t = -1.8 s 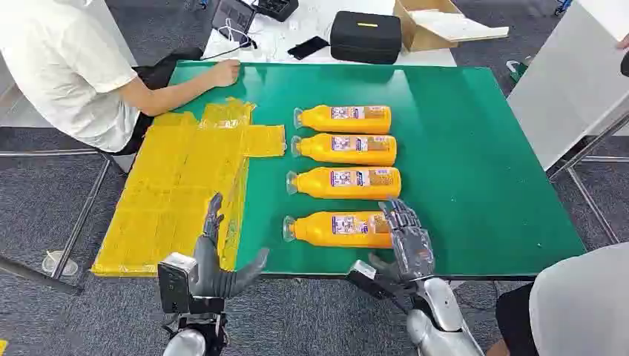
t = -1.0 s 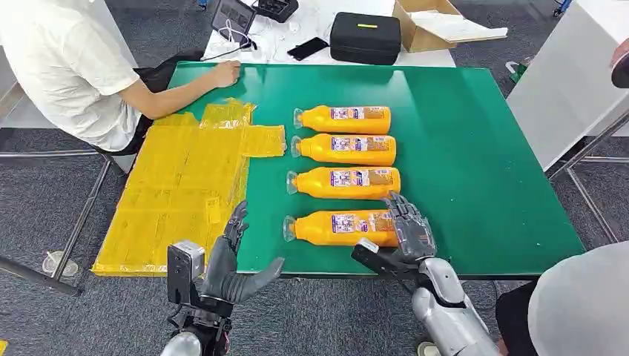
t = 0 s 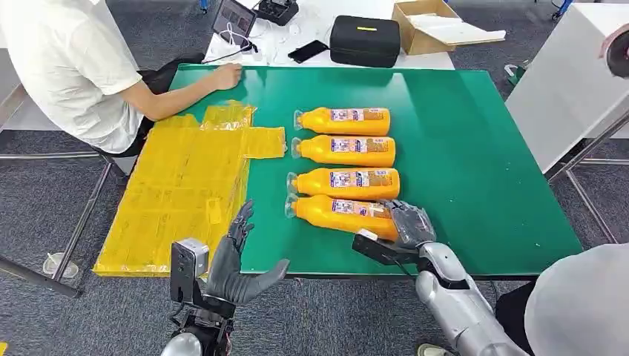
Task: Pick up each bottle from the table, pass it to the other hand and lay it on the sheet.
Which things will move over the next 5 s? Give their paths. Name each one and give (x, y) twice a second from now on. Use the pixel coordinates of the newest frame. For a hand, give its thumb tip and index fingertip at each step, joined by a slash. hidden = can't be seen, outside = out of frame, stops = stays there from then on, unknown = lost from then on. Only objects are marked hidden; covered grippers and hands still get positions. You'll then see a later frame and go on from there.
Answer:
orange detergent bottle: (347, 216) (344, 213) (341, 210) (305, 216) (275, 231) (272, 225) (267, 223) (262, 222) (259, 215) (253, 209) (219, 203)
left robot hand: (287, 261)/(251, 201) (287, 268)/(253, 209) (286, 276)/(255, 217) (296, 280)/(263, 224) (296, 277)/(261, 226) (294, 262)/(255, 208) (291, 245)/(254, 190) (288, 229)/(252, 172) (285, 219)/(261, 175) (280, 214)/(262, 182) (249, 208)/(218, 177)
right robot hand: (374, 241)/(380, 202) (367, 245)/(378, 204) (360, 249)/(375, 207) (331, 256)/(344, 207) (309, 267)/(317, 214) (297, 266)/(307, 214) (291, 263)/(302, 214) (285, 261)/(298, 213) (280, 259)/(295, 204) (281, 259)/(303, 197) (356, 252)/(400, 197)

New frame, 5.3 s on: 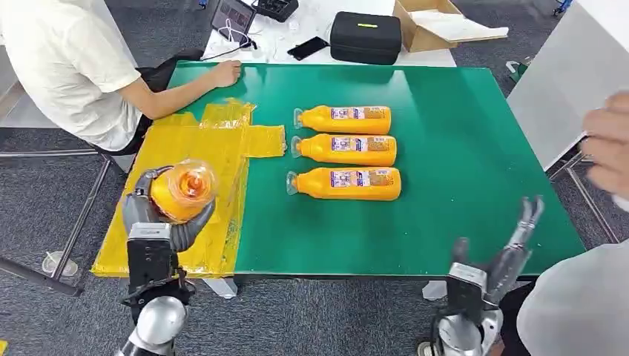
orange detergent bottle: (180, 194) (189, 202) (199, 210) (206, 215) (210, 217) (210, 217) (210, 217) (210, 217) (210, 217) (209, 207) (204, 181)
orange detergent bottle: (347, 183) (347, 183) (347, 183) (347, 183) (347, 183) (347, 183) (347, 183) (350, 192) (353, 204) (354, 208) (352, 201)
black and white barcode scanner: (623, 182) (590, 187) (557, 192) (541, 194) (546, 194) hidden hidden hidden hidden (599, 54) (585, 66)
left robot hand: (212, 202)/(165, 168) (221, 210)/(186, 175) (229, 219)/(207, 182) (238, 225)/(226, 186) (247, 227)/(240, 184) (256, 229)/(246, 182) (278, 231)/(256, 169) (296, 236)/(269, 170) (313, 242)/(282, 175) (324, 246)/(292, 178) (329, 247)/(299, 176)
right robot hand: (462, 240)/(528, 200) (428, 233)/(493, 192) (395, 226)/(459, 185) (374, 222)/(438, 181) (374, 221)/(436, 180) (372, 224)/(431, 182) (372, 232)/(427, 188) (372, 237)/(415, 190) (372, 241)/(401, 190) (372, 239)/(391, 188) (374, 228)/(387, 184)
human hand on the left: (233, 62)/(240, 64) (233, 62)/(240, 64) (234, 63)/(241, 65) (234, 64)/(241, 66) (235, 65)/(242, 67) (235, 65)/(242, 67) (264, 101)/(272, 109) (280, 137)/(293, 143) (291, 171)/(310, 174) (279, 186)/(298, 190) (232, 172)/(243, 186)
human hand on the right: (607, 102)/(585, 122) (567, 123)/(548, 142) (526, 145)/(511, 161) (506, 157)/(494, 173) (514, 155)/(502, 173) outside outside outside outside (590, 62)/(571, 48) (572, 74)/(561, 58)

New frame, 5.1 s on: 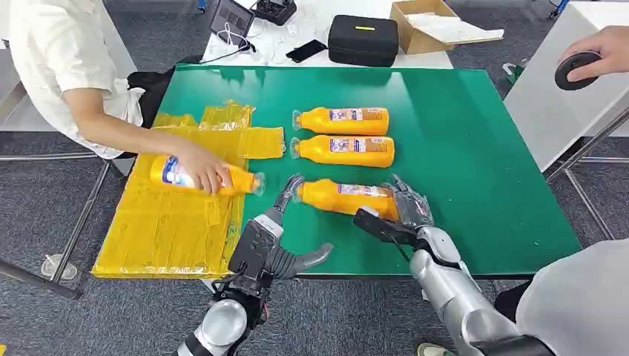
orange detergent bottle: (203, 176) (199, 117) (201, 113) (203, 108) stops
orange detergent bottle: (352, 200) (357, 191) (352, 196) (347, 201) (333, 202) (313, 200) (293, 198) (277, 198) (264, 198) (252, 198) (232, 195)
black and white barcode scanner: (582, 69) (588, 63) (602, 47) (616, 30) hidden hidden hidden hidden hidden (618, 110) hidden
left robot hand: (330, 247)/(300, 176) (333, 249)/(304, 176) (328, 251)/(298, 186) (323, 253)/(291, 196) (317, 247)/(285, 196) (310, 236)/(279, 191) (303, 226)/(273, 186) (296, 215)/(266, 180) (288, 205)/(260, 172) (278, 200)/(249, 171) (265, 200)/(222, 172)
right robot hand: (374, 226)/(386, 183) (379, 221)/(391, 185) (375, 229)/(387, 191) (371, 238)/(382, 198) (358, 240)/(369, 199) (339, 239)/(350, 197) (319, 238)/(332, 195) (303, 239)/(317, 195) (289, 243)/(304, 197) (276, 251)/(295, 195) (291, 255)/(314, 200)
human hand on the left: (222, 169)/(232, 185) (212, 101)/(222, 109) outside outside outside outside (177, 46)/(182, 52) (178, 48)/(183, 53) (180, 50)/(186, 55) (191, 56)/(196, 50) (196, 60)/(202, 61)
human hand on the right: (569, 77)/(559, 60) (577, 67)/(563, 55) (597, 54)/(581, 49) (616, 41)/(598, 44) (625, 48)/(609, 55) (626, 70)/(615, 78) (627, 92)/(621, 101) (627, 102)/(622, 116) (626, 106)/(620, 127) (608, 96)/(604, 122) (615, 116)/(599, 141)

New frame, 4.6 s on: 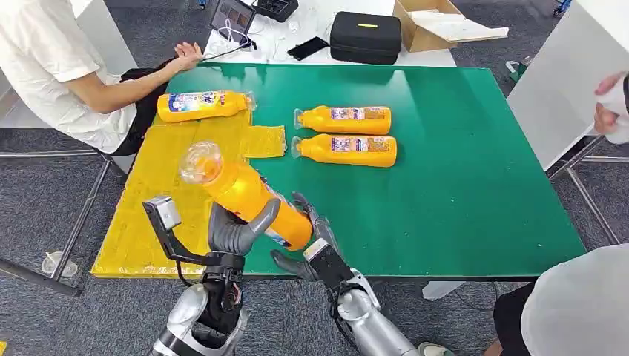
orange detergent bottle: (250, 198) (227, 195) (160, 201) (174, 204) (187, 207) (197, 210) stops
orange detergent bottle: (347, 149) (347, 149) (347, 149) (347, 149) (347, 149) (347, 149) (347, 151) (349, 159) (351, 166) (355, 178) (365, 207)
black and white barcode scanner: (618, 110) hidden (533, 182) (540, 189) (548, 196) (563, 191) (586, 165) (600, 124) (613, 84) (622, 50) (611, 44)
left robot hand: (276, 201)/(246, 173) (262, 200)/(216, 172) (187, 214)/(170, 172) (200, 216)/(189, 174) (214, 217)/(208, 176) (223, 222)/(221, 179) (230, 229)/(226, 182) (247, 231)/(234, 179) (265, 234)/(243, 176) (285, 239)/(256, 175) (315, 253)/(286, 187)
right robot hand: (273, 254)/(295, 194) (296, 255)/(318, 202) (435, 241)/(469, 202) (417, 236)/(457, 197) (399, 230)/(445, 193) (384, 227)/(436, 189) (376, 227)/(433, 189) (373, 234)/(425, 194) (371, 242)/(418, 199) (368, 249)/(408, 202) (366, 254)/(387, 200)
human hand on the left: (196, 59)/(200, 47) (196, 60)/(202, 64) (194, 61)/(200, 65) (195, 61)/(202, 65) (196, 62)/(203, 66) (196, 62)/(203, 66) (202, 68)/(208, 73) (237, 103)/(244, 111) (273, 137)/(279, 149) (301, 174)/(308, 182) (300, 218)/(318, 193)
human hand on the right: (599, 89)/(597, 116) (619, 123)/(599, 148) (490, 137)/(477, 154) (501, 149)/(488, 167) (512, 162)/(499, 179) (531, 153)/(517, 170) (560, 115)/(544, 132) (584, 91)/(568, 97) (607, 67)/(591, 63) (623, 48)/(606, 36) (606, 50)/(585, 37)

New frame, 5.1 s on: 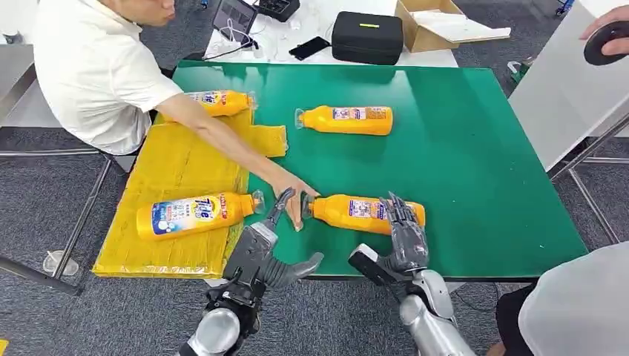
orange detergent bottle: (197, 214) (197, 214) (203, 183) (210, 139) stops
orange detergent bottle: (367, 213) (369, 210) (374, 210) (374, 207) (374, 203) (368, 201) (367, 199) (355, 193) (314, 199) (295, 200) (290, 197)
black and white barcode scanner: (609, 43) (616, 30) (610, 47) (599, 61) (604, 68) (609, 28) hidden hidden hidden hidden hidden
left robot hand: (320, 256)/(292, 190) (326, 257)/(298, 190) (327, 258)/(300, 191) (330, 257)/(303, 190) (335, 256)/(310, 188) (337, 256)/(312, 187) (332, 271)/(304, 201) (331, 273)/(305, 204) (326, 240)/(289, 191) (323, 224)/(280, 185) (320, 217)/(275, 182)
right robot hand: (366, 255)/(383, 200) (374, 241)/(387, 186) (383, 236)/(394, 181) (382, 229)/(392, 181) (385, 223)/(391, 186) (384, 228)/(387, 189) (380, 233)/(390, 193) (363, 230)/(377, 187) (327, 240)/(336, 189) (309, 246)/(321, 193) (301, 245)/(315, 194)
human hand on the left: (300, 227)/(319, 196) (245, 162)/(253, 166) (221, 172)/(224, 192) (223, 118)/(231, 127) (212, 76)/(219, 81) (213, 69)/(220, 73) (214, 65)/(221, 70) stops
human hand on the right: (602, 50)/(581, 37) (614, 38)/(597, 22) (601, 56)/(593, 32) (587, 72)/(576, 54) (597, 75)/(576, 68) (607, 23)/(581, 27) (622, 21)/(609, 36) outside outside outside outside

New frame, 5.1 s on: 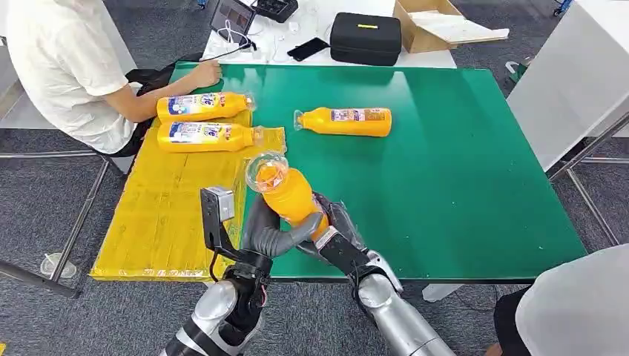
orange detergent bottle: (290, 197) (287, 197) (284, 197) (281, 197) (205, 188) (163, 183) (180, 191) (190, 205) (196, 213) stops
black and white barcode scanner: hidden hidden hidden hidden hidden (567, 162) (551, 171) (552, 178) (553, 183) hidden hidden
left robot hand: (319, 215)/(274, 181) (314, 214)/(269, 181) (310, 213)/(263, 182) (305, 211)/(258, 182) (231, 205)/(196, 168) (196, 201)/(181, 157) (210, 206)/(199, 165) (219, 214)/(209, 171) (229, 217)/(215, 173) (241, 215)/(219, 166) (251, 212)/(221, 159)
right robot hand: (300, 245)/(314, 194) (300, 242)/(322, 188) (300, 240)/(329, 183) (300, 237)/(336, 177) (387, 235)/(443, 181) (382, 235)/(440, 177) (365, 229)/(425, 175) (359, 228)/(415, 176) (356, 230)/(409, 178) (356, 234)/(408, 184) (358, 237)/(408, 187)
human hand on the left: (213, 62)/(220, 67) (213, 62)/(220, 67) (213, 62)/(220, 67) (213, 62)/(220, 67) (213, 62)/(220, 67) (213, 62)/(220, 67) (213, 61)/(220, 66) (213, 61)/(220, 66) (219, 62)/(226, 63) (232, 63)/(240, 56) (291, 114)/(302, 101)
human hand on the right: outside outside outside outside (595, 112)/(576, 135) (527, 116)/(510, 134) (508, 132)/(494, 149) (506, 142)/(494, 159) (505, 148)/(493, 165) outside outside

